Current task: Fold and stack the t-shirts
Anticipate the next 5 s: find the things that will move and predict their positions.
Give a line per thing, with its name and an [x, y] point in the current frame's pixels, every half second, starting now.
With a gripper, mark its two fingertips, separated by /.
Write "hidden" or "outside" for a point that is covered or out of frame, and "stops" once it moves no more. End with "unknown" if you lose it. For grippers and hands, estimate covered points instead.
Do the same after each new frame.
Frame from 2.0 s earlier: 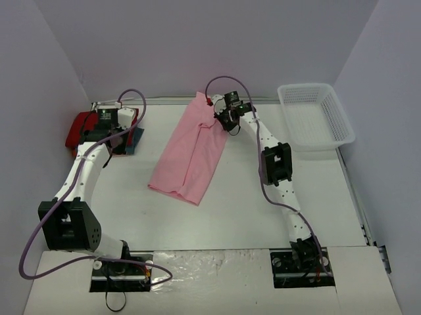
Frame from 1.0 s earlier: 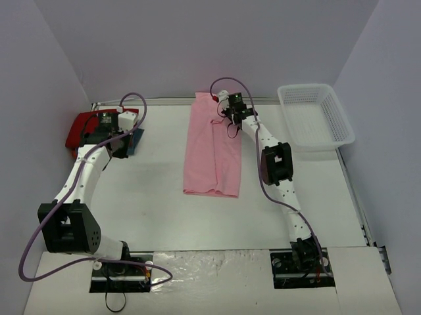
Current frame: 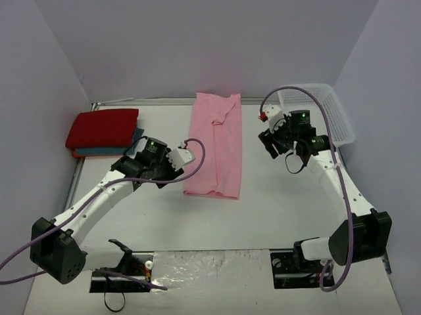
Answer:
robot's left gripper: [162, 169]/[168, 178] [175, 175]/[179, 185] [183, 183]/[186, 193] [181, 186]/[184, 196] [184, 189]/[185, 192] [183, 190]/[184, 191] [181, 183]/[181, 185] [184, 190]/[184, 191] stops
robot's right gripper: [266, 148]/[277, 138] [265, 180]/[273, 172] [263, 182]/[272, 174] [263, 183]/[272, 175] [263, 183]/[272, 175] [263, 182]/[272, 174] [255, 185]/[261, 175] [237, 195]/[238, 182] [234, 203]/[234, 191] [230, 204]/[230, 194] [232, 198]/[232, 196]

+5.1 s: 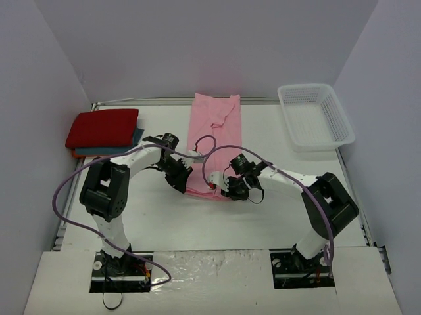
pink t-shirt: [214, 148] [217, 154] [217, 159] [217, 162] [216, 162] [216, 159] [217, 156] [218, 153] stops
robot's left gripper: [184, 192]/[184, 192] [187, 199]/[187, 200] [188, 205]/[188, 206] [187, 207]/[187, 208] [188, 203]/[188, 204] [187, 196]/[187, 197] [186, 183]/[186, 184] [191, 166]/[191, 167] [196, 151]/[196, 152] [192, 155]/[192, 156] [188, 152]/[191, 160]
robot's right gripper: [233, 199]/[233, 197] [236, 206]/[236, 204] [239, 210]/[239, 208] [240, 209]/[240, 208] [242, 203]/[242, 201] [244, 188]/[244, 186] [239, 176]/[239, 174] [240, 164]/[240, 162] [240, 151]/[240, 149] [237, 154]/[237, 150] [238, 146]/[240, 140]

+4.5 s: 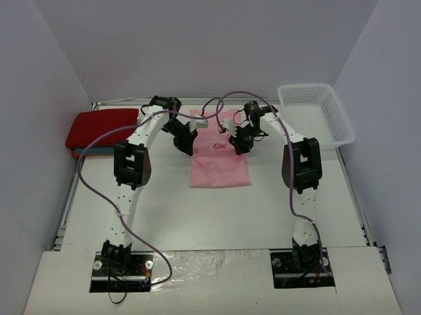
pink t-shirt: [219, 150] [219, 150] [219, 150] [219, 150] [219, 150] [219, 150] [219, 150] [217, 152] [213, 158] [210, 160] [209, 160]
robot's left gripper: [192, 155]/[192, 156] [188, 152]/[191, 160] [183, 152]/[187, 158] [188, 187]/[190, 195] [186, 178]/[189, 188] [188, 177]/[192, 186] [191, 178]/[194, 186] [192, 184]/[192, 185] [191, 190]/[191, 191] [185, 191]/[186, 193] [185, 193]/[186, 194]
robot's right gripper: [237, 154]/[237, 150] [238, 146]/[240, 140] [248, 131]/[252, 124] [250, 162]/[254, 155] [250, 170]/[254, 163] [251, 172]/[255, 165] [252, 172]/[256, 165] [252, 173]/[256, 166] [250, 179]/[252, 170] [243, 197]/[242, 188] [237, 202]/[236, 193]

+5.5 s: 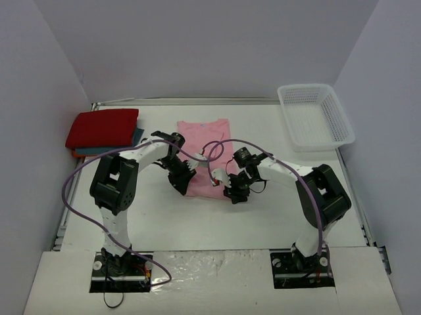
pink t-shirt: [207, 160] [204, 159] [209, 167] [211, 171] [213, 170] [213, 169] [212, 168] stops
robot's left gripper: [184, 194]/[185, 195] [184, 196]/[184, 196] [182, 199]/[182, 200] [182, 201]/[182, 202] [182, 191]/[182, 192] [181, 182]/[181, 183] [183, 169]/[183, 170] [184, 158]/[185, 162] [160, 133]/[172, 145] [142, 142]/[162, 153] [134, 145]/[153, 152]
robot's right gripper: [233, 203]/[232, 195] [232, 195]/[232, 193] [238, 200]/[238, 199] [240, 203]/[239, 201] [238, 193]/[238, 191] [240, 173]/[240, 171] [236, 161]/[236, 160] [233, 154]/[234, 149] [232, 144]/[236, 134] [242, 127]/[256, 108] [213, 169]/[218, 156]

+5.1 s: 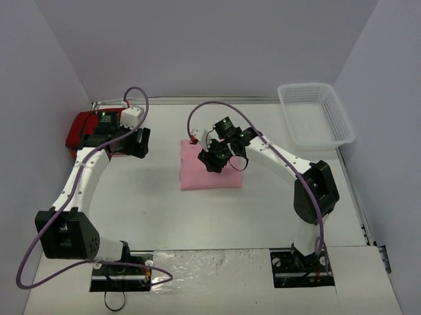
robot's left gripper: [128, 145]/[148, 151] [112, 148]/[136, 153] [105, 151]/[129, 154] [110, 151]/[132, 154] [128, 154]/[146, 153] [156, 159]/[167, 150] [180, 164]/[190, 154] [179, 171]/[189, 161] [183, 178]/[194, 168] [187, 178]/[198, 168] [190, 177]/[200, 168]
robot's right gripper: [208, 171]/[211, 162] [188, 188]/[190, 177] [187, 198]/[188, 186] [190, 191]/[191, 185] [192, 185]/[192, 183] [192, 176]/[192, 175] [193, 177]/[194, 175] [193, 178]/[194, 176] [192, 174]/[193, 172] stops

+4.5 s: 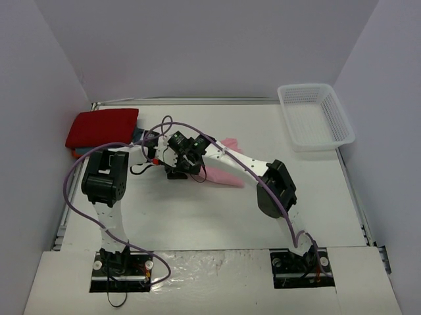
pink t-shirt: [212, 161] [212, 162] [211, 162] [210, 163] [209, 165] [209, 165] [199, 161] [175, 145] [155, 136] [142, 126] [130, 116]
robot's left gripper: [188, 178]/[198, 168] [190, 177]/[200, 168] [192, 175]/[201, 165] [192, 175]/[199, 165] [194, 171]/[196, 168] [194, 171]/[195, 169] [184, 158]/[185, 158] [164, 136]/[166, 136] [143, 130]/[145, 131] [128, 121]/[130, 121] [120, 108]/[123, 108]
robot's right gripper: [193, 172]/[193, 170] [192, 172]/[193, 170] [191, 173]/[191, 171] [190, 175]/[190, 173] [189, 176]/[189, 174] [194, 196]/[193, 173] [258, 177]/[268, 160] [255, 187]/[264, 172] [254, 189]/[263, 175] stops

